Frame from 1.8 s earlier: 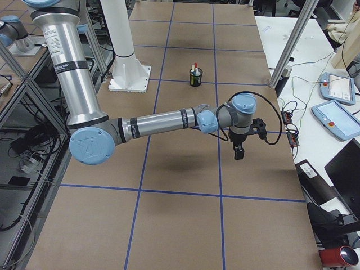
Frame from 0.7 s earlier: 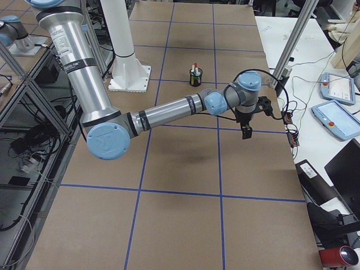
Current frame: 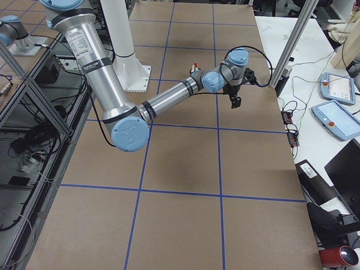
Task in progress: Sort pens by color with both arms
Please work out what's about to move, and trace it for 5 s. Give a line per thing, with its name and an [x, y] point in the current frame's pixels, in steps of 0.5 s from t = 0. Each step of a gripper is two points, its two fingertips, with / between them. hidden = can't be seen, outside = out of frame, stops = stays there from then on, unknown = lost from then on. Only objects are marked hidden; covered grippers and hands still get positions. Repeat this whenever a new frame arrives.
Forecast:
robot's right gripper: [226, 96]/[234, 109] [212, 74]/[219, 86] [203, 60]/[208, 71] [197, 53]/[201, 63] [196, 54]/[200, 63] [193, 60]/[197, 66] [193, 64]/[196, 70] stops

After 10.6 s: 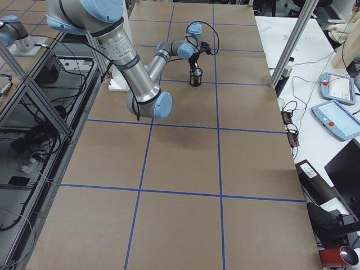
blue marker pen: [196, 76] [196, 74] [197, 72] [197, 70] [205, 67] [213, 65] [219, 69] [226, 77] [225, 83] [221, 89] [218, 93]
robot's right gripper: [192, 70]/[193, 72] [191, 70]/[192, 71] [191, 66]/[192, 68] [194, 63]/[194, 65] [194, 58]/[195, 60] [204, 56]/[205, 58] [218, 63]/[219, 65] [224, 73]/[225, 75] [220, 79]/[221, 81] [217, 83]/[218, 85] [216, 84]/[217, 86]

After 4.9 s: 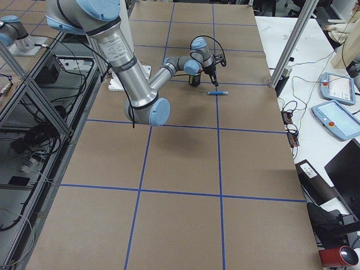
robot's left gripper: outside outside outside [231, 3]/[233, 5] [229, 11]/[234, 13] [227, 21]/[232, 22] [223, 28]/[229, 32] [221, 38]/[227, 43] [213, 49]/[220, 56] [209, 55]/[216, 63] [206, 60]/[213, 69]
robot's right gripper: [216, 84]/[217, 86] [217, 81]/[219, 87] [221, 82]/[223, 90] [226, 87]/[230, 96] [230, 89]/[235, 101] [231, 91]/[236, 102] [231, 92]/[236, 104] [231, 92]/[235, 104] [229, 91]/[234, 103] stops

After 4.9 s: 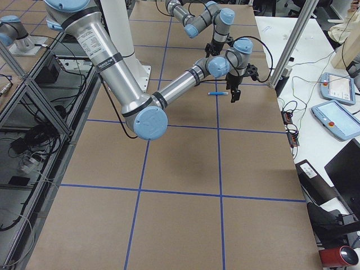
robot's left gripper: [207, 60]/[213, 68] [201, 63]/[208, 72] [199, 65]/[205, 73] [198, 66]/[203, 73] [197, 67]/[201, 74] [195, 69]/[199, 74] [196, 70]/[198, 74] [196, 70]/[198, 73] [196, 70]/[197, 72] [193, 65]/[194, 67] [193, 56]/[193, 58]

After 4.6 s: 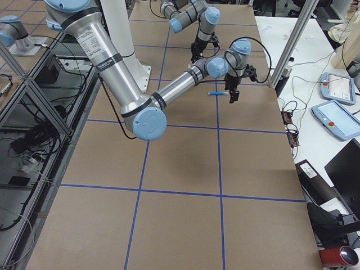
white marker with red cap: hidden [197, 62] hidden hidden hidden hidden hidden hidden [221, 89] stops
robot's left gripper: [192, 62]/[193, 64] [195, 54]/[196, 56] [210, 53]/[211, 54] [224, 59]/[225, 60] [230, 64]/[230, 65] [227, 70]/[227, 71] [225, 73]/[225, 75] [225, 75]/[225, 76] [223, 76]/[224, 78] [222, 76]/[223, 78] [224, 69]/[225, 72]

